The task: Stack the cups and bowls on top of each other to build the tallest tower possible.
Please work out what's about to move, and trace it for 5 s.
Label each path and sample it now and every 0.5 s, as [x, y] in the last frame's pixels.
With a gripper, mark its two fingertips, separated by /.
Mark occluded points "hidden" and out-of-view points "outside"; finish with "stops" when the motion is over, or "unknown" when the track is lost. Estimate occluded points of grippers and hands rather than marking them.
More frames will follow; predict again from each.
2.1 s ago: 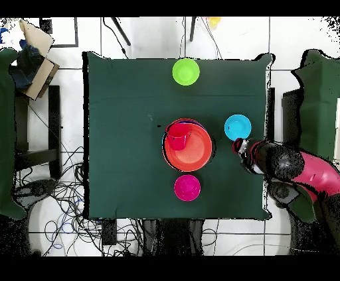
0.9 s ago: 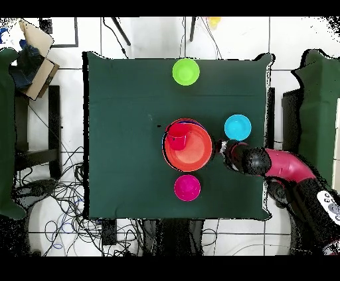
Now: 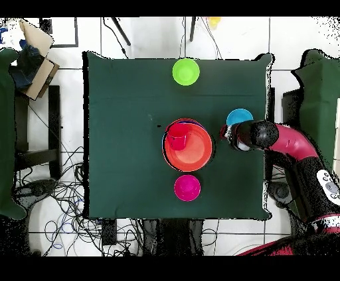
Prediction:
gripper: [221, 131]/[229, 134] [219, 130]/[228, 132] [217, 135]/[226, 137] [215, 147]/[224, 149] [212, 155]/[221, 157] [215, 147]/[224, 149] [225, 136]/[234, 138] [227, 138]/[237, 139] [227, 136]/[236, 138] [224, 122]/[233, 124] [220, 111]/[228, 113]

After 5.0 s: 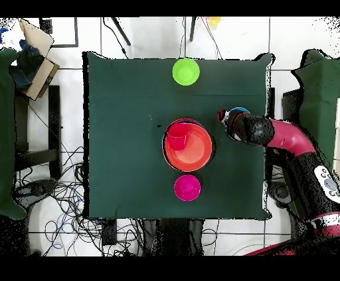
small blue bowl: [239, 120] [236, 114] [237, 112] [238, 111] [240, 114] [236, 130] [230, 150] [221, 169] [211, 177] [202, 168] [202, 153]
gripper: [219, 111]/[228, 113] [221, 105]/[229, 107] [224, 101]/[230, 103] [225, 101]/[230, 102] [231, 103]/[231, 103] [227, 121]/[227, 121] [222, 144]/[222, 144] [213, 164]/[213, 164] [203, 167]/[203, 167] [192, 161]/[192, 161] [197, 139]/[197, 139]

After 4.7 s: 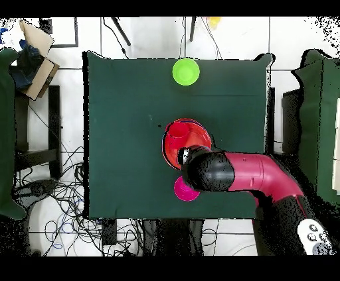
small blue bowl: [199, 161] [205, 148] [205, 149] [202, 153] [202, 156] [203, 157] [198, 157] [195, 157] stops
pink-red cup: [178, 137] [179, 136] [184, 136] [187, 135] [188, 135] [187, 136] [185, 136] stops
gripper: [193, 151]/[193, 151] [198, 136]/[198, 136] [200, 137]/[200, 137] [194, 139]/[205, 140] [194, 141]/[206, 143] [198, 142]/[210, 144] [200, 139]/[212, 142] [202, 146]/[214, 148] [208, 153]/[220, 157] stops

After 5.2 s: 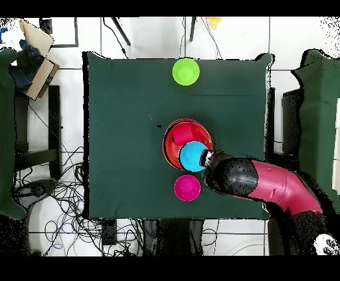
gripper: [208, 153]/[219, 157] [213, 145]/[224, 149] [225, 145]/[236, 149] [244, 158]/[254, 162] [268, 185]/[277, 190] [261, 176]/[271, 180] [245, 153]/[255, 155] [230, 130]/[240, 131] [217, 106]/[228, 108] [209, 84]/[220, 85] [203, 62]/[213, 62]

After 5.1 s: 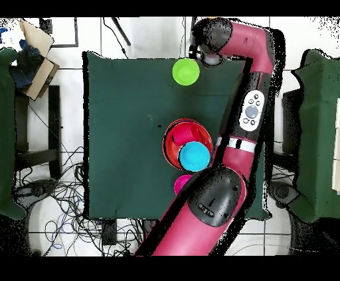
gripper: [203, 56]/[213, 57] [194, 47]/[204, 48] [185, 43]/[195, 44] [186, 43]/[196, 45] [190, 45]/[200, 46] [196, 56]/[207, 56] [203, 63]/[214, 63] [197, 67]/[207, 67] [187, 70]/[198, 69] [180, 73]/[190, 72] [180, 76]/[190, 75]

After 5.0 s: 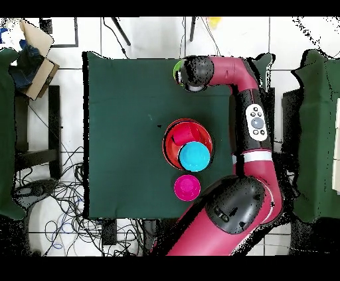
small green bowl: [186, 73] [188, 74] [188, 74] [190, 74] [196, 76] [201, 77] [202, 77] [202, 77] [202, 77] [202, 77] [206, 83]
gripper: [180, 77]/[190, 75] [181, 75]/[190, 74] [181, 73]/[190, 73] [182, 73]/[192, 73] [190, 77]/[199, 77] [197, 77]/[207, 77] [202, 76]/[212, 76] [205, 76]/[215, 76] [206, 78]/[216, 79] [205, 84]/[214, 84] [206, 84]/[215, 85]

